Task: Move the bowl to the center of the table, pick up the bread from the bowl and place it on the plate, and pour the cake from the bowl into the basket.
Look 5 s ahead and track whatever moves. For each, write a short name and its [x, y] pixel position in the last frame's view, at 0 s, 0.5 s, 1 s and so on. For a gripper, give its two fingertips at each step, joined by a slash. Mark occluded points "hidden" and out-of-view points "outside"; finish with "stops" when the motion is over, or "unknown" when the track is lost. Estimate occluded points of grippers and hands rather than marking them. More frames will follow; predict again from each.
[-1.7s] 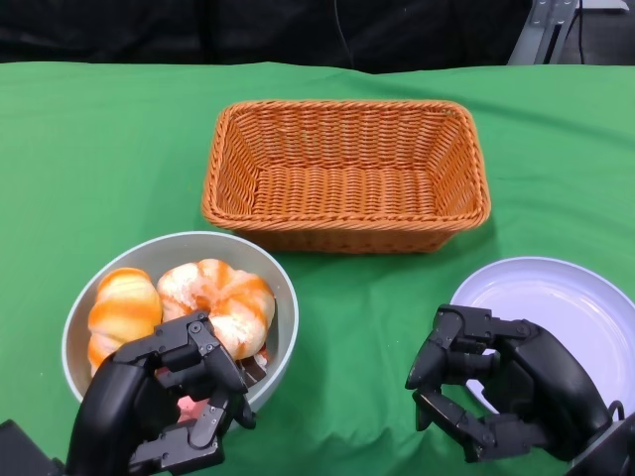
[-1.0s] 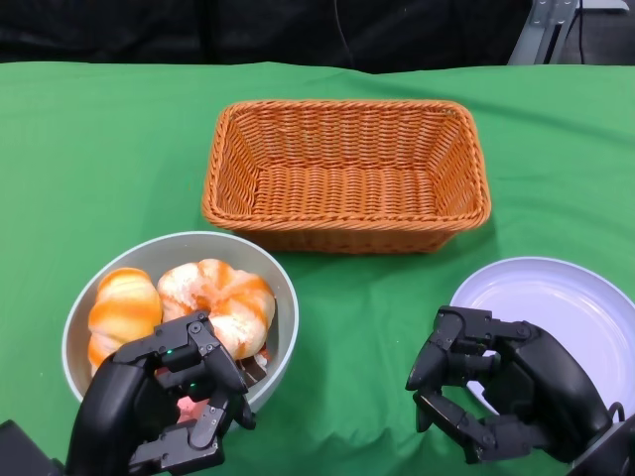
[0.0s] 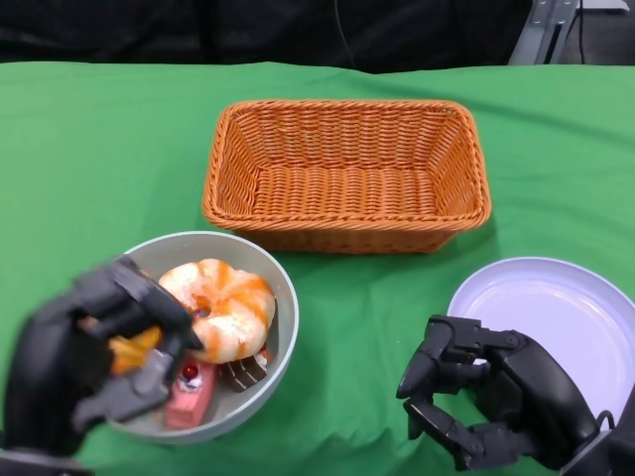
grey bowl: [181, 337] [181, 337] [181, 337] [181, 337] [181, 337] [197, 338] [225, 339] [253, 341] [279, 344] [306, 347] [325, 350]
croissant: [124, 328] [124, 328] [124, 328] [125, 328] [126, 328] [144, 329] [175, 330] [204, 333] [229, 341] [254, 349] [273, 353]
ring-shaped bread: [216, 310] [216, 310] [216, 310] [216, 310] [216, 310] [230, 311] [254, 312] [277, 313] [301, 315] [325, 316] [341, 319]
pink cake with cherry: [189, 394] [189, 394] [189, 394] [189, 394] [189, 394] [204, 394] [228, 394] [255, 396] [285, 399] [315, 402] [334, 404]
chocolate cake: [241, 359] [241, 359] [241, 359] [241, 359] [241, 359] [255, 360] [277, 360] [302, 361] [330, 361] [358, 362] [374, 363]
magenta cake: hidden [175, 348] [175, 348] [175, 348] [175, 348] [190, 349] [215, 350] [241, 351] [269, 354] [296, 356] [314, 357]
left gripper: [180, 334]/[190, 319] [88, 282]/[76, 251] [60, 279]/[37, 240] [74, 308]/[48, 267] [89, 337]/[59, 295] [112, 351]/[84, 307] [140, 356]/[118, 310] [168, 364]/[150, 316] [194, 376]/[177, 326] [219, 387]/[205, 337] [233, 396]/[221, 343]
right gripper: [406, 403]/[398, 396] [403, 402]/[394, 396] [401, 402]/[393, 396] [400, 402]/[392, 396] [399, 402]/[391, 396] [397, 401]/[390, 395] [395, 401]/[387, 395] [394, 401]/[386, 395] [393, 401]/[385, 395] [393, 401]/[385, 395] [391, 386]/[382, 380]

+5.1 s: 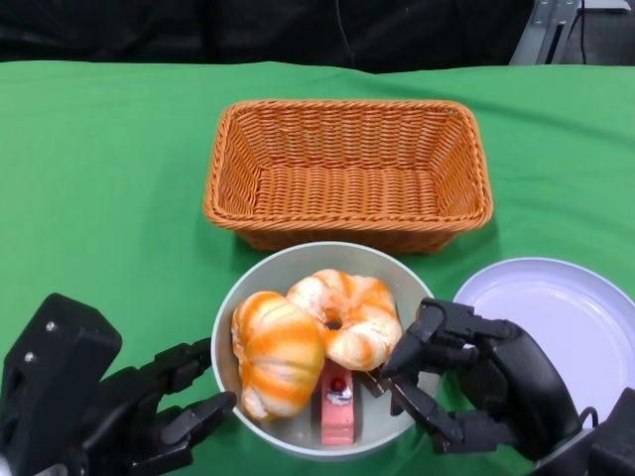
left gripper: [235, 398]/[224, 344] [240, 402]/[230, 347] [239, 391]/[229, 338] [202, 354]/[206, 298] [163, 299]/[185, 274] [158, 295]/[181, 290] [162, 310]/[176, 304] [157, 304]/[168, 298] [152, 300]/[161, 296] [132, 286]/[140, 282] [114, 273]/[120, 269]
right gripper: [390, 383]/[381, 376] [392, 367]/[384, 361] [395, 353]/[387, 347] [397, 349]/[389, 344] [406, 346]/[395, 339] [415, 358]/[391, 320] [405, 378]/[361, 312] [369, 390]/[305, 324] [339, 401]/[261, 340] [315, 407]/[235, 355] [294, 407]/[217, 363]

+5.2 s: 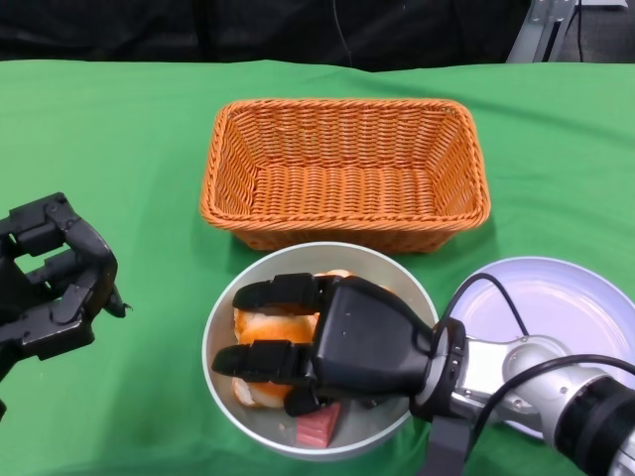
croissant: [275, 347] [275, 334] [275, 322] [325, 299] [388, 273] [451, 248] [502, 284] [532, 312] [538, 322] [543, 332] [541, 368]
ring-shaped bread: [351, 321] [354, 327] [358, 333] stops
left gripper: [109, 270]/[116, 268] [109, 271]/[116, 268] [108, 272]/[116, 268] [108, 274]/[116, 270] [108, 276]/[115, 273] [107, 279]/[115, 276] [107, 279]/[115, 276] [107, 278]/[114, 274] [104, 277]/[112, 273] [104, 280]/[112, 277] [106, 284]/[114, 281]
right gripper: [287, 407]/[212, 365] [276, 393]/[220, 360] [265, 379]/[229, 356] [312, 348]/[285, 323] [373, 313]/[354, 284] [435, 279]/[423, 244] [482, 300]/[473, 269] [510, 320]/[502, 290] [509, 339]/[497, 303] [512, 348]/[494, 290] [511, 348]/[493, 254]

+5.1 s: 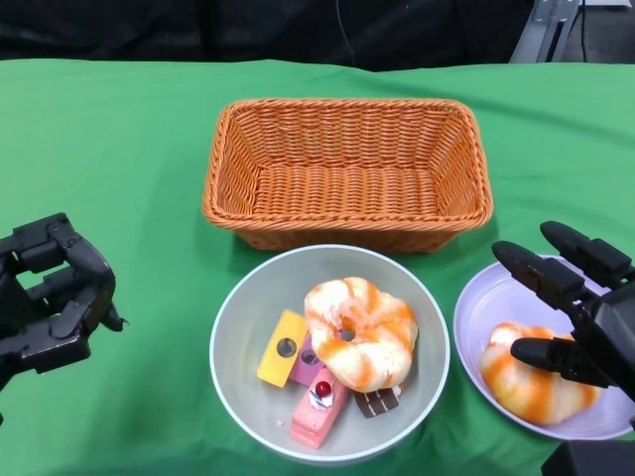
ring-shaped bread: [360, 333] [360, 333] [360, 333] [359, 332] [358, 331] [356, 329] [354, 323] [348, 300] [342, 276] [354, 247] [443, 204]
left gripper: [106, 285]/[114, 282] [111, 283]/[119, 279] [116, 282]/[125, 278] [122, 282]/[130, 277] [126, 282]/[135, 277] stops
right gripper: [511, 348]/[493, 247] [451, 352]/[428, 244] [411, 368]/[370, 270] [376, 387]/[315, 303] [347, 400]/[272, 331] [339, 389]/[276, 339] [332, 376]/[280, 343] [325, 351]/[283, 327] [317, 326]/[287, 311] [324, 296]/[304, 288] [397, 251]/[383, 242]

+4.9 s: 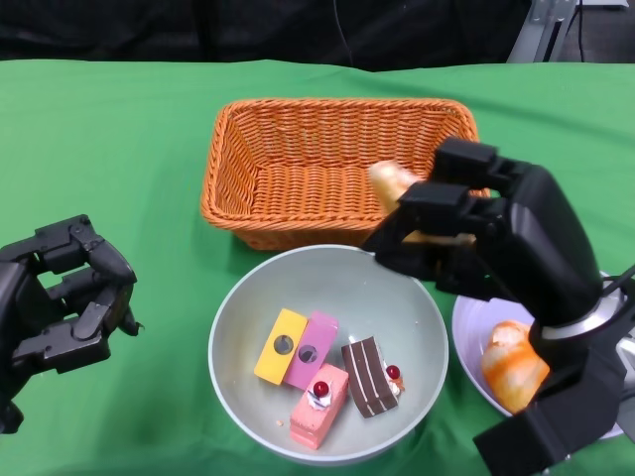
ring-shaped bread: [422, 206] [519, 207] [570, 249] [570, 290] [555, 292] [551, 293] [538, 302] stops
left gripper: [127, 285]/[136, 281] [124, 284]/[133, 280] [121, 281]/[130, 277] [119, 280]/[128, 277] [117, 280]/[125, 276] [116, 281]/[124, 277] [116, 281]/[124, 277] [116, 281]/[125, 277] [118, 281]/[127, 278] [175, 388]/[218, 310] [206, 433]/[265, 338]
right gripper: [375, 257]/[362, 248] [473, 239]/[456, 228] [521, 272]/[501, 255] [529, 297]/[506, 281] [514, 311]/[489, 273] [507, 342]/[478, 270] [501, 357]/[471, 271] [495, 298]/[476, 210] [479, 229]/[458, 206] [496, 241]/[481, 223] [496, 248]/[484, 232]

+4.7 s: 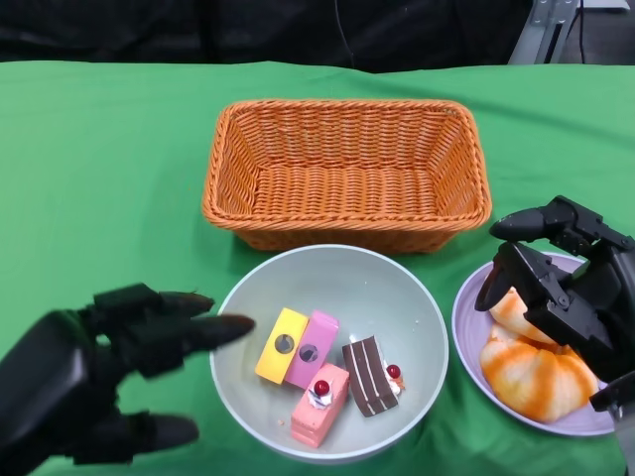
grey bowl: [328, 354] [328, 354] [328, 354] [328, 354] [323, 354] [320, 346] [318, 327] [302, 331] [312, 284] [335, 168] [342, 89]
pink cake with cherry: [319, 407] [319, 407] [319, 407] [319, 406] [316, 405] [319, 397] [326, 374] [310, 375] [316, 347] hidden hidden
chocolate cake: [372, 377] [372, 377] [372, 377] [371, 377] [369, 376] [369, 367] [370, 341] [354, 349] [359, 318] hidden hidden
yellow cake: [281, 346] [281, 346] [281, 346] [280, 346] [277, 346] [277, 342] [278, 331] [260, 337] [262, 310] hidden hidden
magenta cake: [312, 351] [312, 351] [312, 351] [311, 351] [308, 351] [308, 344] [310, 328] [292, 338] [303, 310] hidden hidden
left gripper: [197, 431]/[254, 323] [211, 434]/[272, 348] [225, 436]/[290, 372] [233, 443]/[300, 398] [223, 463]/[282, 424] [241, 453]/[290, 419] [263, 427]/[292, 405] [243, 427]/[264, 382] [242, 382]/[253, 326] [286, 256]/[276, 183] [307, 167]/[297, 90]
right gripper: [502, 246]/[490, 230] [492, 249]/[481, 233] [483, 252]/[471, 236] [475, 255]/[463, 239] [474, 255]/[461, 240] [473, 261]/[461, 247] [470, 268]/[458, 255] [472, 271]/[460, 258] [471, 274]/[457, 261] [462, 289]/[447, 276] [440, 307]/[424, 295]

